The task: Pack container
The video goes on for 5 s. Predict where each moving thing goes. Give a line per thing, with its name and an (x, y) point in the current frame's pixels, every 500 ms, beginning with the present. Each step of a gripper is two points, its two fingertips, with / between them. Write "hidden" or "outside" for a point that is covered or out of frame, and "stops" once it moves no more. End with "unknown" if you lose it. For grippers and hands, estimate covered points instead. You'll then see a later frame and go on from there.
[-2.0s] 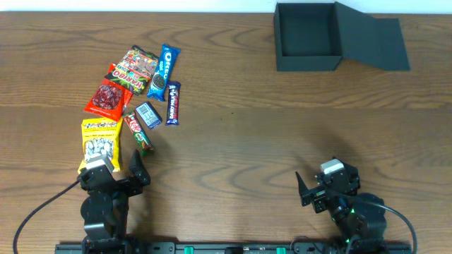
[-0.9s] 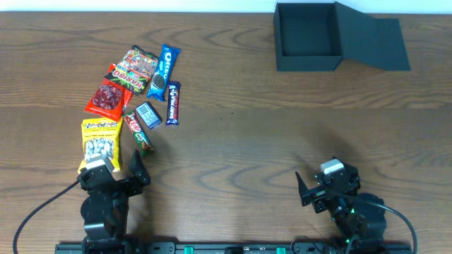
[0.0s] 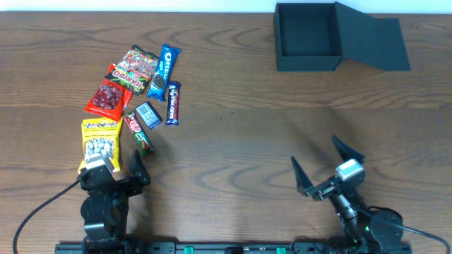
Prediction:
black box with hinged lid: (339, 38) (339, 38) (339, 38) (339, 38) (339, 38) (338, 38) (327, 42) (293, 61) (227, 96) (237, 85) (246, 80)
robot's right gripper: (293, 157)/(331, 137) (291, 93)/(328, 78) (269, 29)/(298, 20) (282, 23)/(307, 40) (303, 43)/(314, 67) (307, 57)/(311, 70) (310, 70)/(311, 72) (282, 91)/(283, 91) (271, 110)/(271, 110) (276, 109)/(276, 109) (280, 110)/(280, 110)

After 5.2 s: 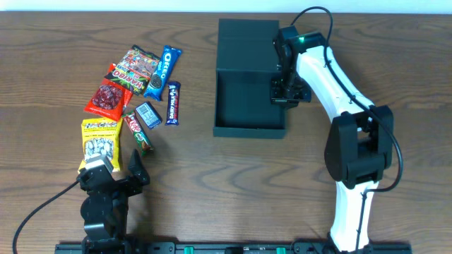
robot's left gripper: (103, 160)/(135, 150) (103, 160)/(135, 150) (103, 160)/(135, 150) (103, 160)/(135, 151) (115, 157)/(144, 149) (129, 141)/(158, 144) (107, 97)/(143, 96) (113, 56)/(147, 59) (101, 81)/(128, 70) (101, 57)/(131, 59) (113, 58)/(139, 62)
robot's right gripper: (285, 107)/(285, 107) (286, 107)/(286, 107) (270, 107)/(303, 106) (288, 44)/(330, 35) (284, 58)/(325, 48) (276, 61)/(314, 50) (291, 22)/(336, 6) (329, 14)/(374, 5) (328, 15)/(373, 5) (326, 21)/(371, 13) (326, 26)/(369, 19)

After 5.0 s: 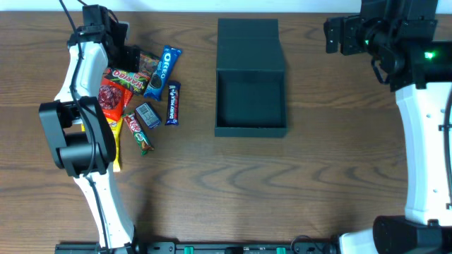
black Haribo candy bag: (133, 70) (133, 70) (133, 70) (134, 71) (135, 71) (136, 71) (137, 70) (138, 70) (138, 69) (110, 64) (89, 61)
robot's left gripper: (113, 58)/(139, 62) (121, 59)/(142, 63) (127, 62)/(142, 65) (134, 66)/(135, 66) (108, 45)/(124, 44) (118, 64)/(131, 62) (121, 63)/(134, 61) (126, 65)/(132, 64) (131, 65)/(131, 65) (100, 8)/(100, 8) outside
robot's right gripper: (326, 26)/(369, 19) (325, 28)/(369, 21) (325, 31)/(368, 25) (325, 31)/(368, 25) (325, 31)/(368, 25) (325, 32)/(368, 26) (324, 31)/(367, 27) (324, 31)/(367, 28) (324, 31)/(367, 28) (325, 27)/(368, 24) (341, 30)/(385, 29)

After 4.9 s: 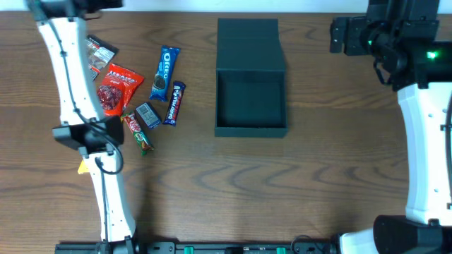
black Haribo candy bag: (89, 61) (89, 62) (89, 62) (88, 63) (87, 62) (87, 65) (91, 67) (89, 70) stops
robot's left gripper: outside (76, 42)/(108, 35) (84, 61)/(108, 44) (92, 69)/(112, 51) (100, 61)/(100, 61) (97, 65)/(97, 65) (91, 41)/(99, 35) (101, 53)/(117, 45) (87, 48)/(104, 38) (106, 47)/(125, 39) (109, 62)/(127, 55)

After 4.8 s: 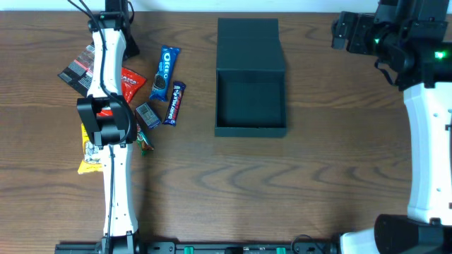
black Haribo candy bag: (87, 71) (86, 71) (82, 69) (84, 70) (86, 68) (86, 68) (86, 68) (86, 68) (85, 69) (85, 70) (95, 59)
robot's left gripper: (110, 61)/(128, 54) (105, 61)/(119, 56) (109, 59)/(109, 59) (113, 52)/(113, 52) (94, 20)/(96, 19) (57, 46)/(87, 38) (81, 56)/(108, 50) (85, 60)/(112, 55) (94, 62)/(100, 61) (97, 63)/(100, 62) (105, 44)/(108, 44)
robot's right gripper: (334, 26)/(375, 32) (333, 27)/(374, 33) (333, 26)/(374, 32) (334, 25)/(374, 31) (333, 25)/(373, 31) (329, 27)/(368, 32) (326, 30)/(365, 35) (326, 27)/(365, 33) (327, 22)/(365, 28) stops

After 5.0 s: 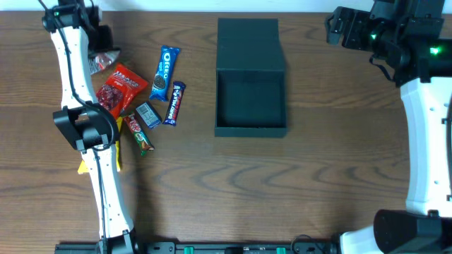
black Haribo candy bag: (95, 59) (165, 50) (222, 59) (239, 87) (239, 91) (238, 97) (237, 102) (240, 105) stops
robot's left gripper: (105, 44)/(108, 44) (173, 20)/(174, 21) (242, 65)/(242, 65) (247, 88)/(247, 89) (250, 94)/(249, 94) (237, 98)/(237, 99) (240, 104)/(239, 104) (247, 96)/(236, 113) (254, 78)/(249, 106) (189, 24)/(191, 27) (182, 52)/(183, 52)
robot's right gripper: (327, 20)/(366, 27) (344, 20)/(383, 26) (390, 22)/(435, 27) (395, 30)/(442, 32) (395, 31)/(442, 31) (395, 29)/(443, 29) (395, 30)/(443, 30) (395, 31)/(442, 31) (397, 33)/(437, 33) (342, 53)/(342, 53) (260, 92)/(260, 92)

